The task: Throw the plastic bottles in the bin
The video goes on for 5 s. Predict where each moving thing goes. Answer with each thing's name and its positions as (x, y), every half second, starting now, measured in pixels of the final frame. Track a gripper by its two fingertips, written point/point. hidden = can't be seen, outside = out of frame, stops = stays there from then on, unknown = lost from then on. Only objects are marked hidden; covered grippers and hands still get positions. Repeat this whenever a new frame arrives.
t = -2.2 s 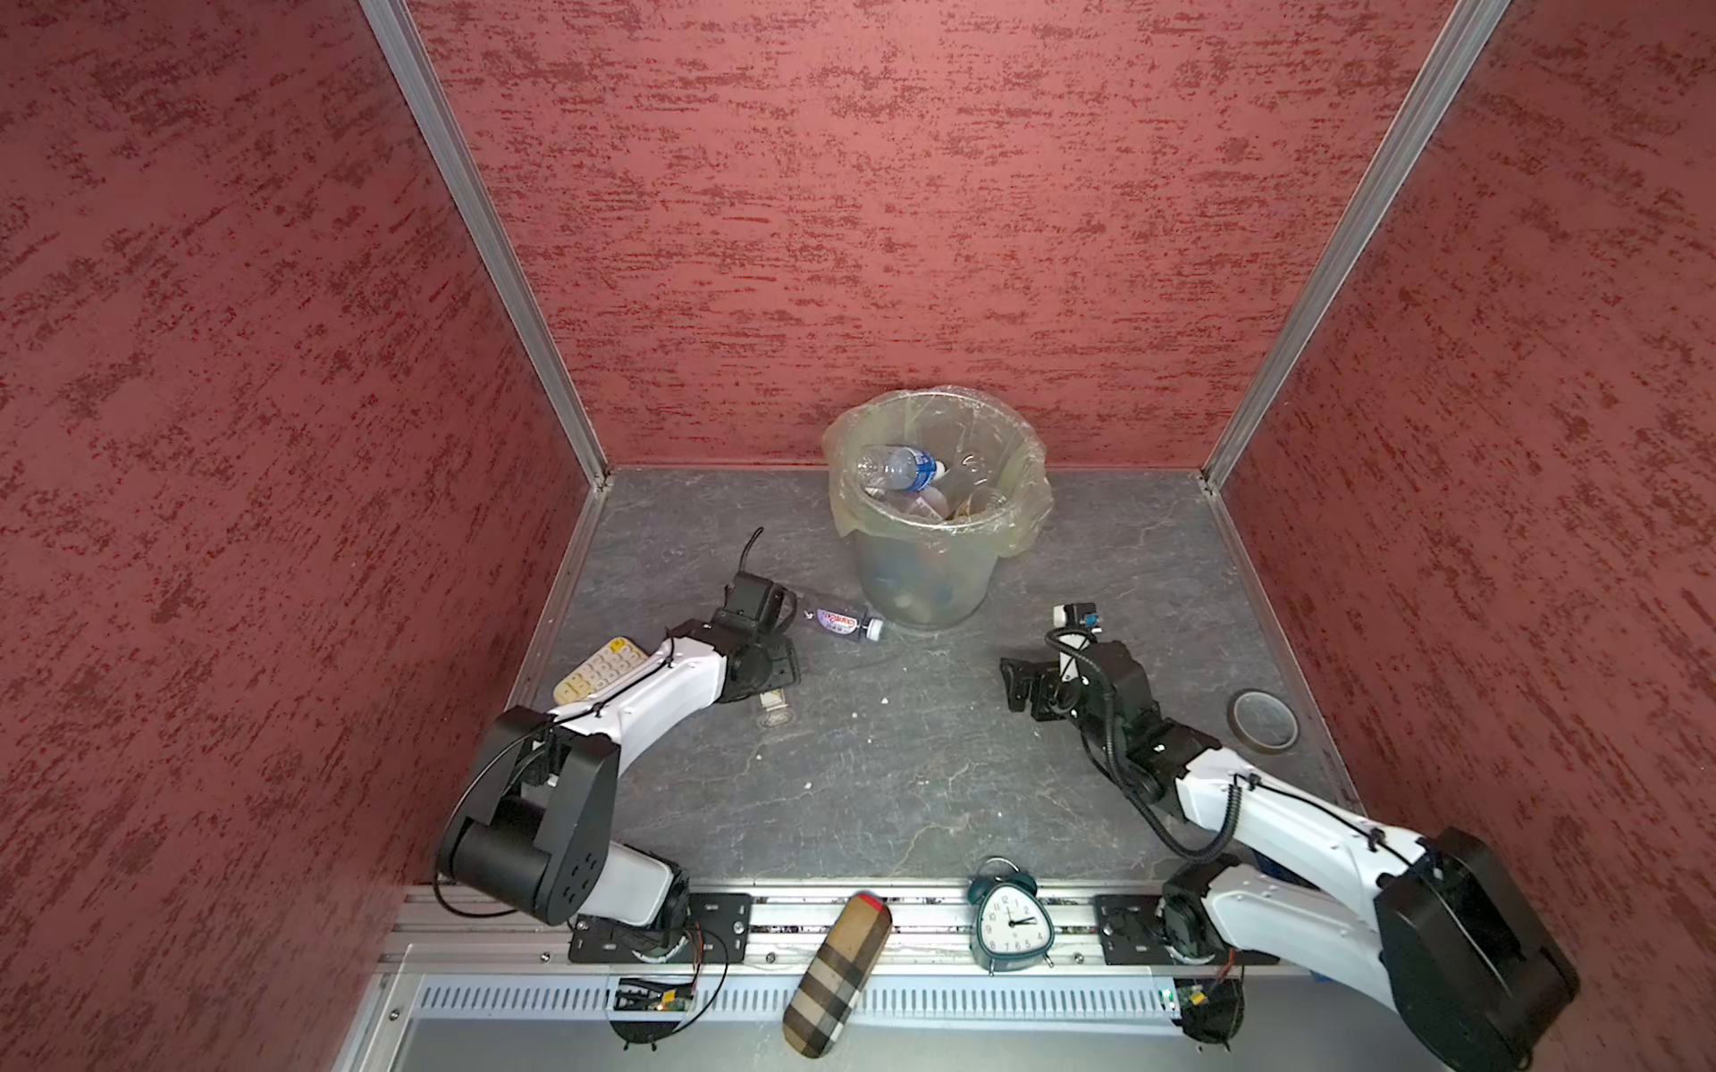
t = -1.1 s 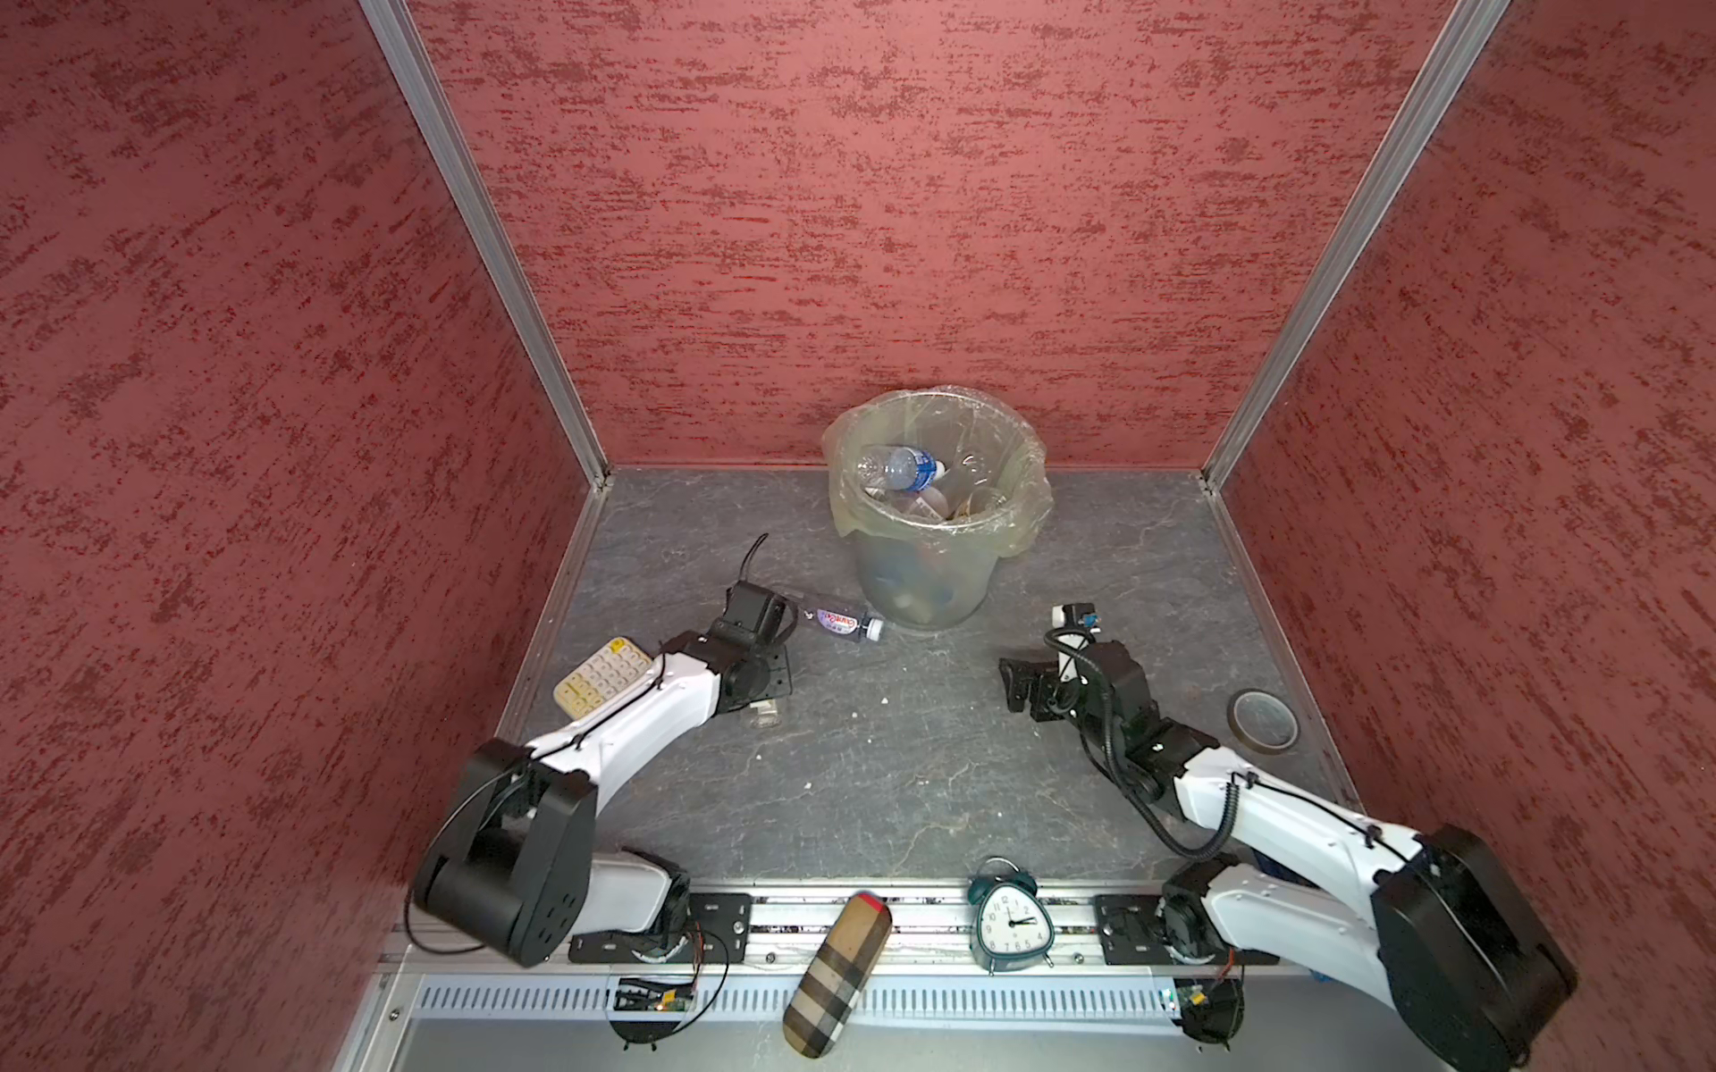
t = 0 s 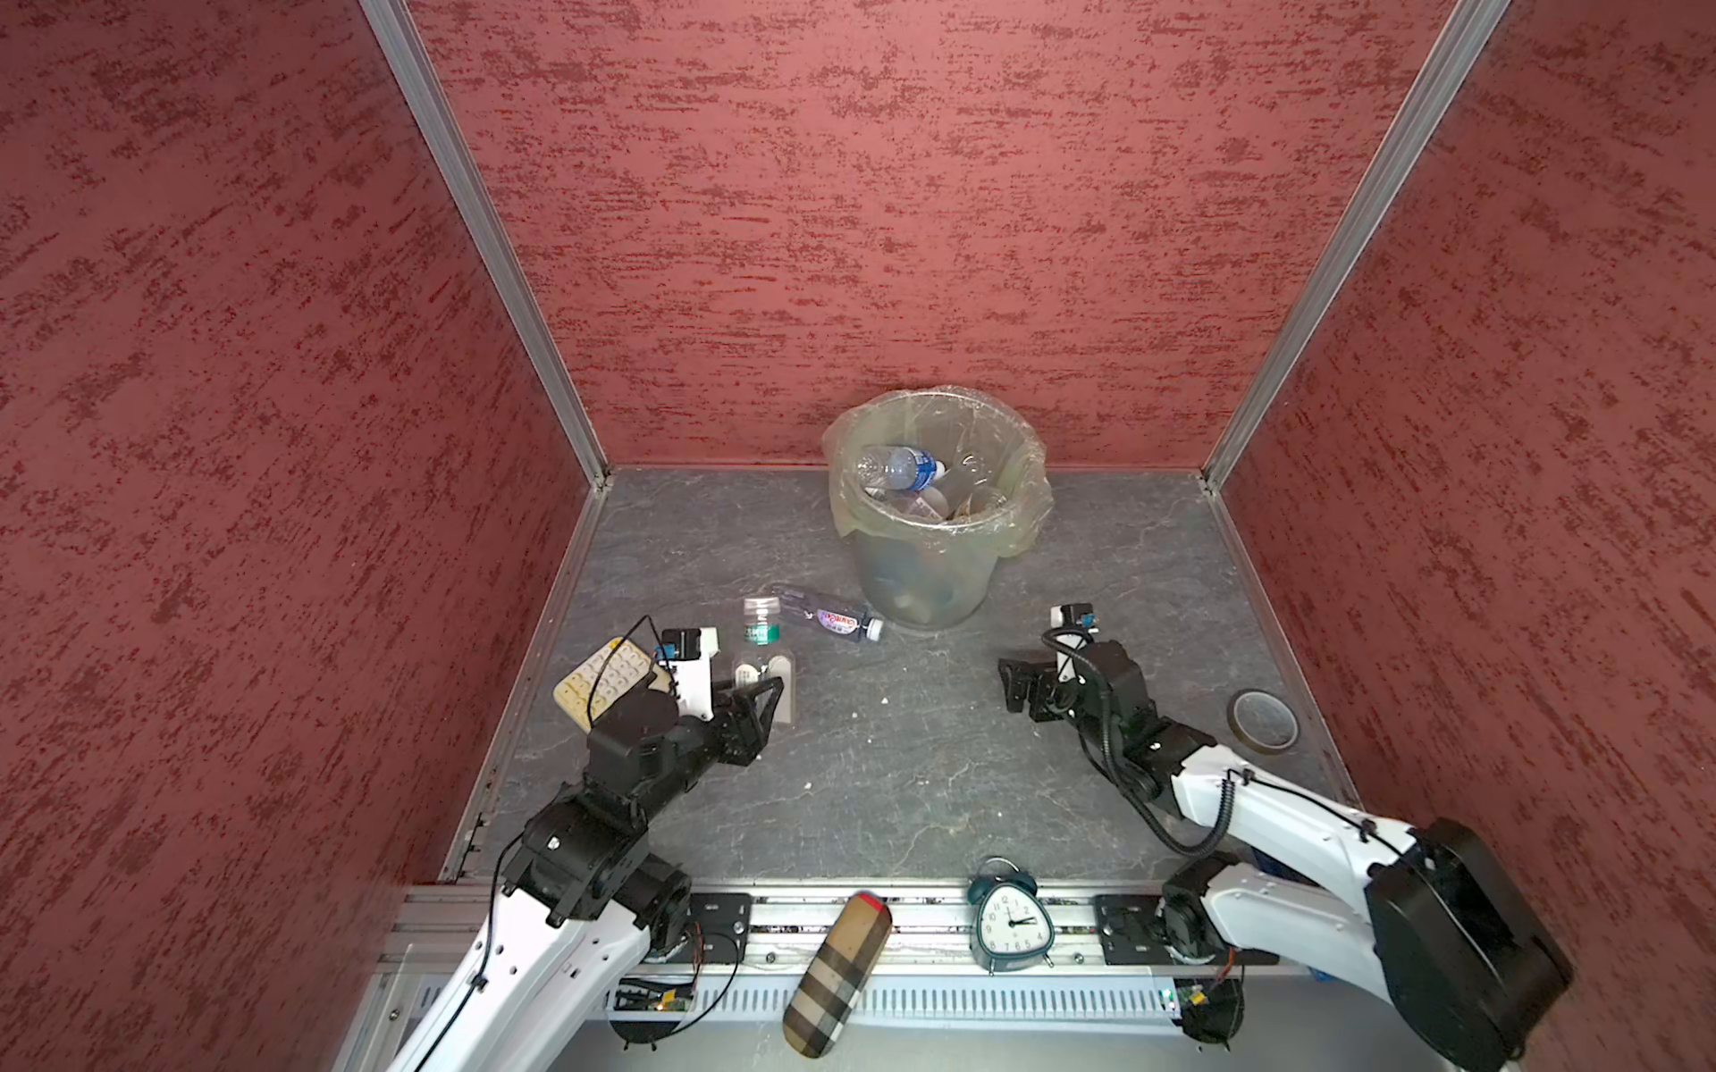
clear bottle with green band: (769, 665) (808, 598) (923, 414) (936, 482) stops
robot's left gripper: (749, 681)/(780, 683) (771, 631)/(803, 634) (881, 391)/(943, 392) (829, 424)/(891, 424) (771, 506)/(827, 483) (762, 567)/(811, 526) (775, 615)/(814, 565) (793, 626)/(825, 574) (802, 634)/(829, 587) stops

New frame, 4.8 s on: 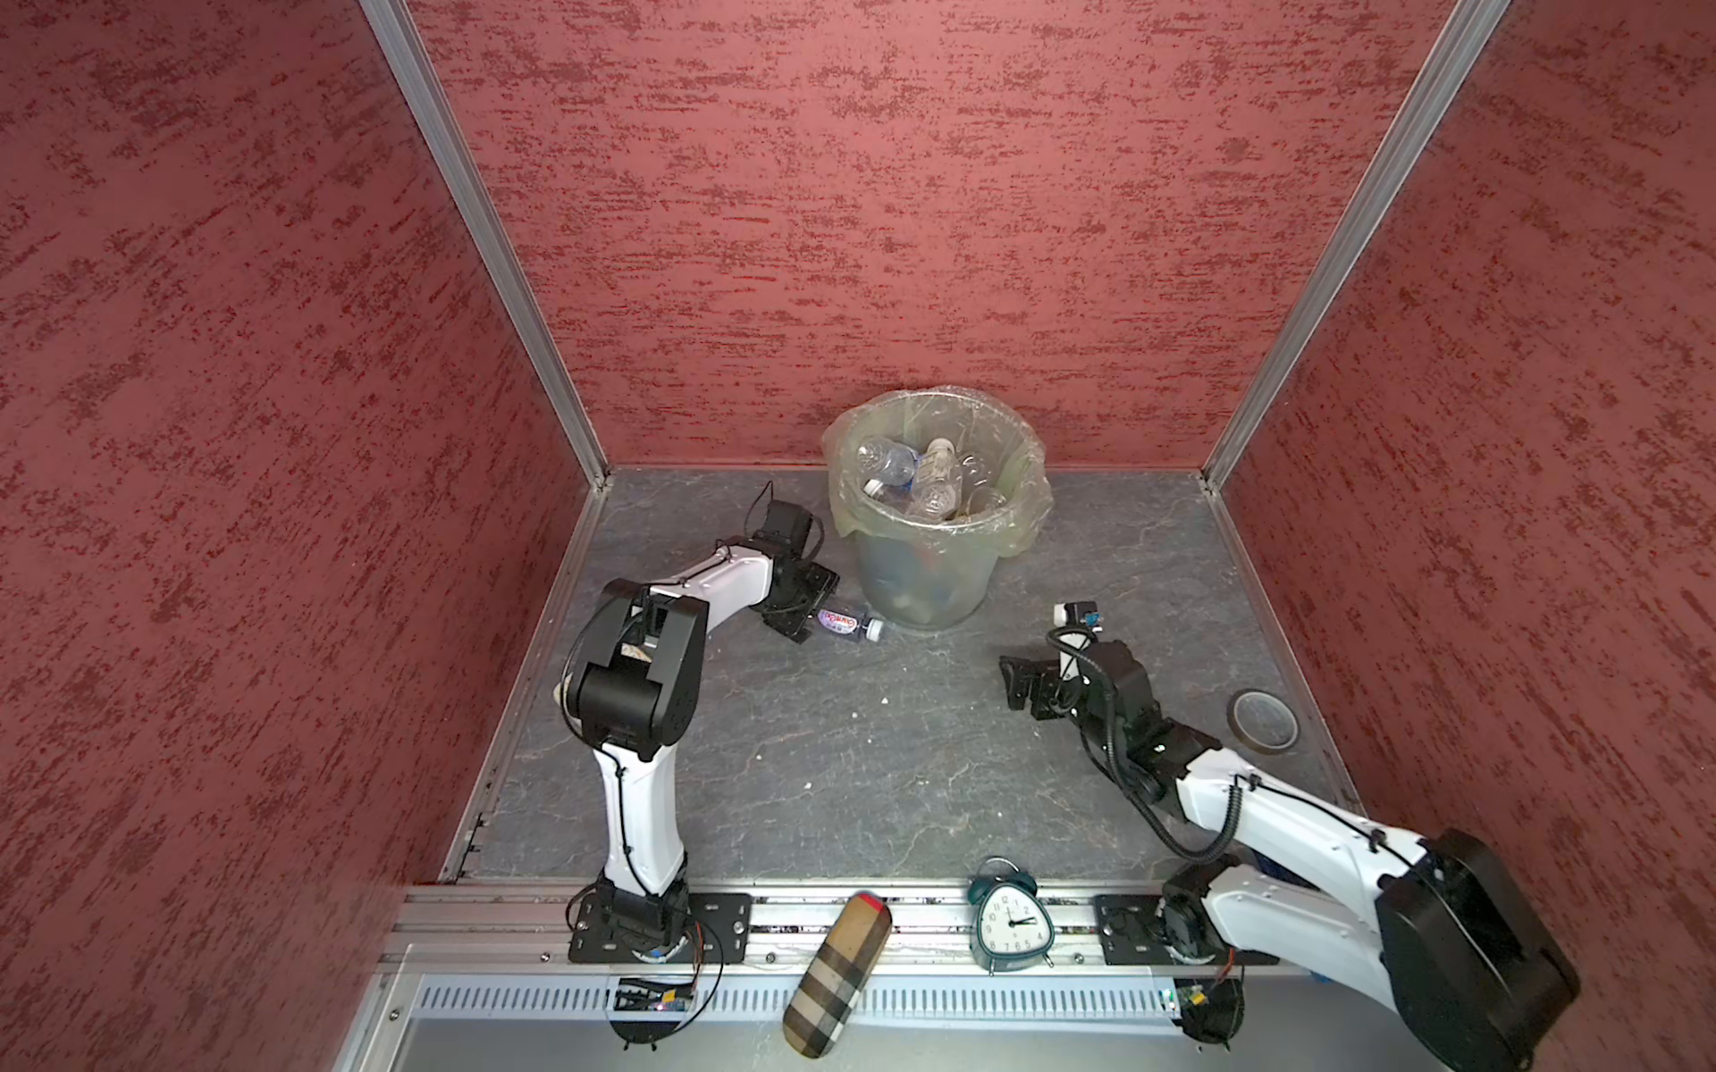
clear bottle with purple label: (823, 614) (820, 625) (823, 634) (834, 628) (829, 632) (800, 661) (804, 634) (879, 475) (906, 465) (922, 458) (922, 458)
robot's left gripper: (810, 630)/(832, 593) (811, 630)/(829, 601) (815, 628)/(832, 607) (824, 621)/(843, 609) (821, 619)/(846, 620) (788, 652)/(816, 657) (783, 661)/(812, 668) (882, 396)/(930, 403) (881, 396)/(945, 396) (850, 422)/(915, 426) (775, 487)/(838, 486)

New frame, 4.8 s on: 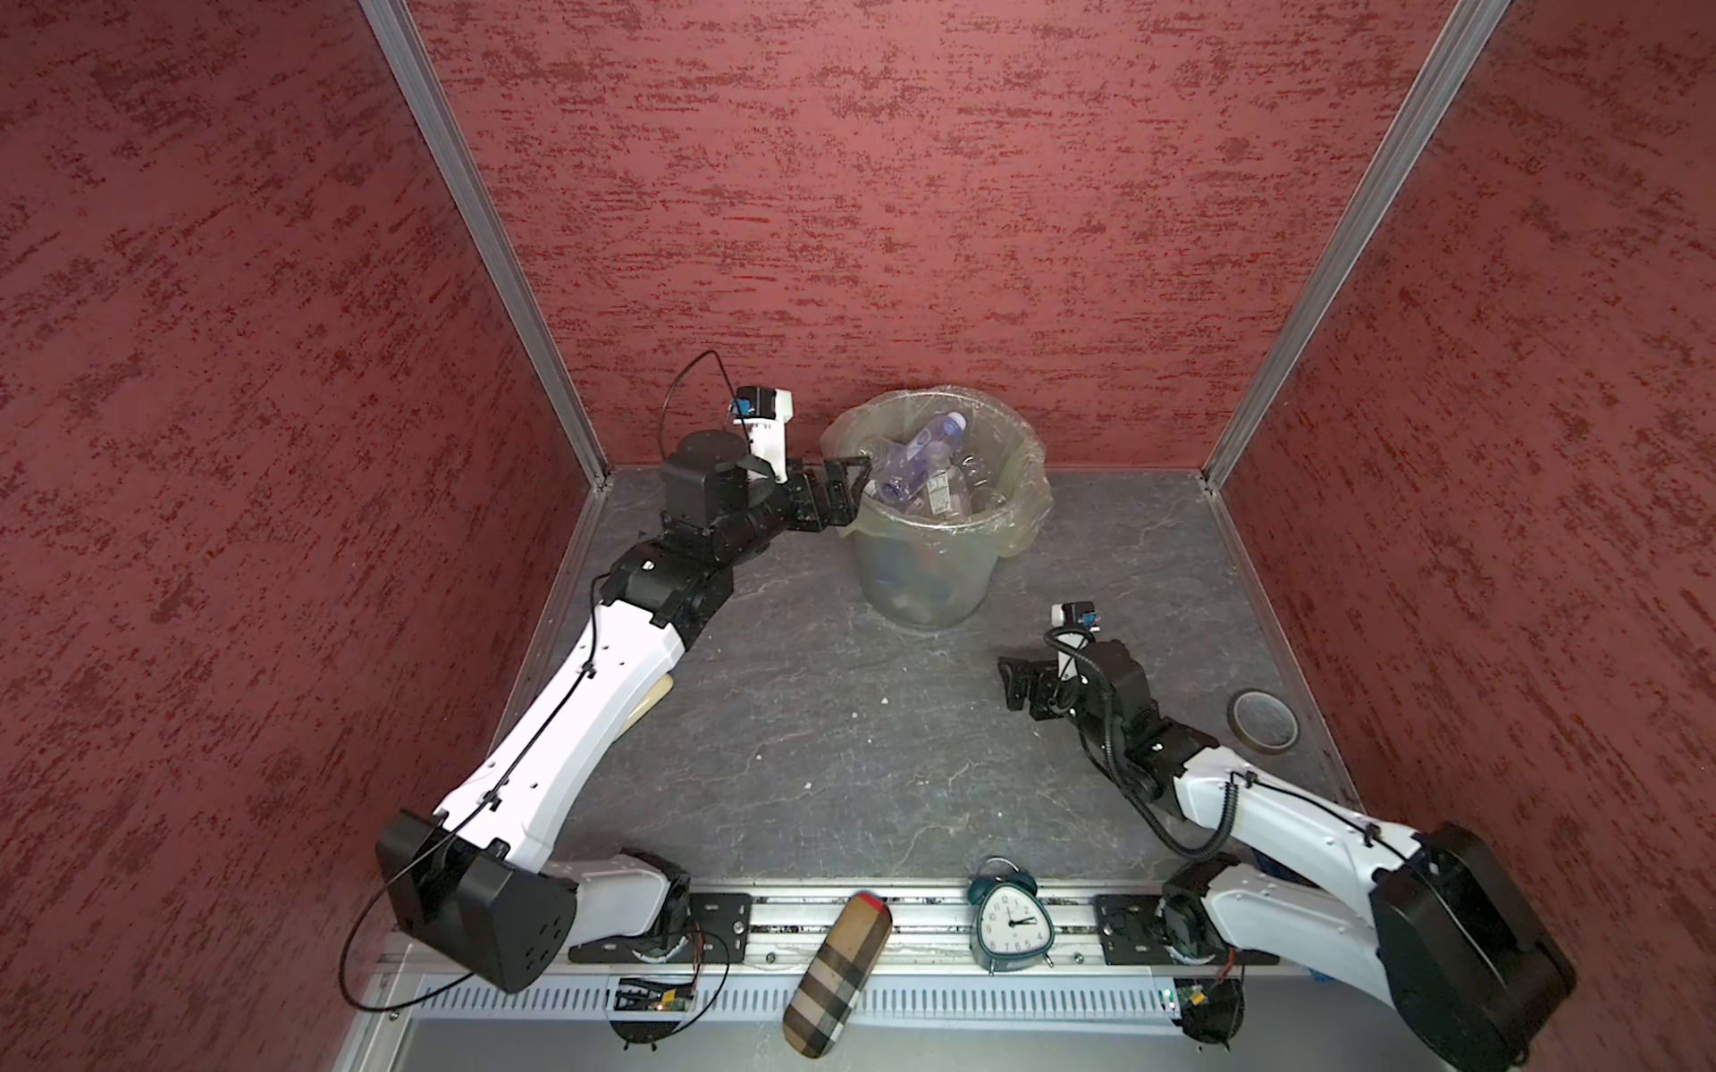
robot's left gripper: (804, 461)/(868, 463) (743, 539)/(803, 529) (736, 579)/(795, 562) (750, 562)/(818, 564) (707, 571)/(777, 571) (681, 612)/(750, 612) (668, 629)/(736, 629) (650, 622)/(714, 618) (670, 608)/(729, 607) (693, 592)/(751, 599) (692, 593)/(750, 600)
robot's right gripper: (1001, 660)/(1060, 655) (1006, 657)/(1066, 652) (1016, 646)/(1077, 643) (1040, 597)/(1108, 599) (1073, 601)/(1146, 600) (1070, 607)/(1145, 606) (1101, 605)/(1174, 612) (1112, 609)/(1185, 618) (1106, 602)/(1178, 609) stops

